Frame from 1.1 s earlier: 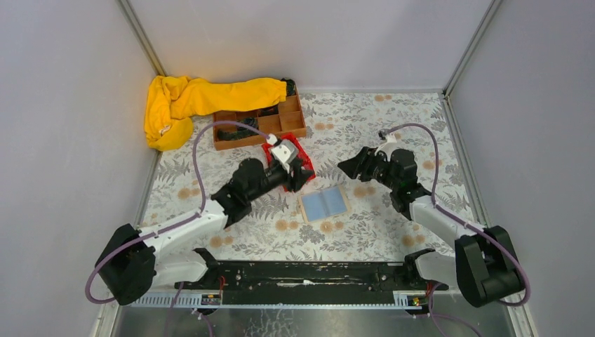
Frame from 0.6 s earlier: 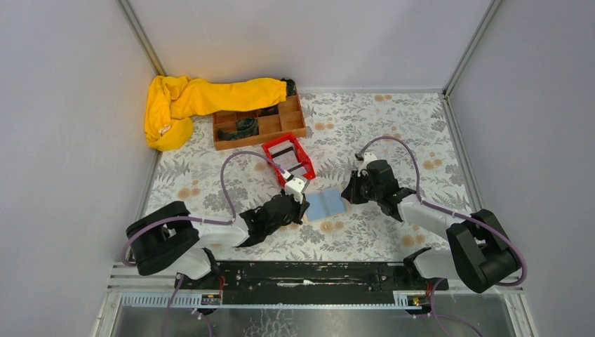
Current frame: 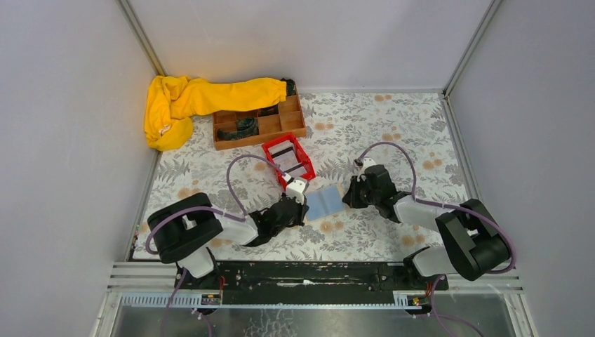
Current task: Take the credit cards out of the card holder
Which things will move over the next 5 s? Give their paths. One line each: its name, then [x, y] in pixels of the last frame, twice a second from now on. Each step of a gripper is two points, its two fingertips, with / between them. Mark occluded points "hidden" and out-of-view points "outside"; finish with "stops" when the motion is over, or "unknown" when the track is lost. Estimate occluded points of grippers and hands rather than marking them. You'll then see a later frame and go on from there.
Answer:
robot's left gripper: [308, 207]/[308, 207] [310, 206]/[310, 206] [311, 207]/[311, 207] [312, 203]/[312, 203] [303, 209]/[309, 211] [302, 212]/[308, 213] [302, 214]/[309, 215] [305, 213]/[312, 214] [306, 209]/[312, 210] [309, 208]/[315, 209] [316, 203]/[322, 203]
robot's right gripper: [343, 199]/[343, 199] [336, 202]/[336, 202] [333, 198]/[333, 198] [333, 190]/[333, 190] [332, 197]/[332, 197] [331, 198]/[331, 198] stops

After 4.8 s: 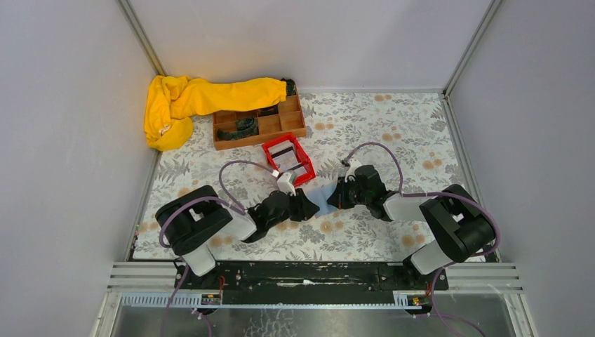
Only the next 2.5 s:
robot's left gripper: [312, 206]/[319, 206] [317, 201]/[324, 202] [303, 187]/[323, 192] [259, 169]/[282, 166] [230, 179]/[253, 169] [233, 184]/[256, 174]
robot's right gripper: [328, 201]/[328, 201] [328, 200]/[328, 200] [333, 187]/[346, 185] [342, 180]/[342, 180] [321, 157]/[321, 157] [301, 168]/[301, 168]

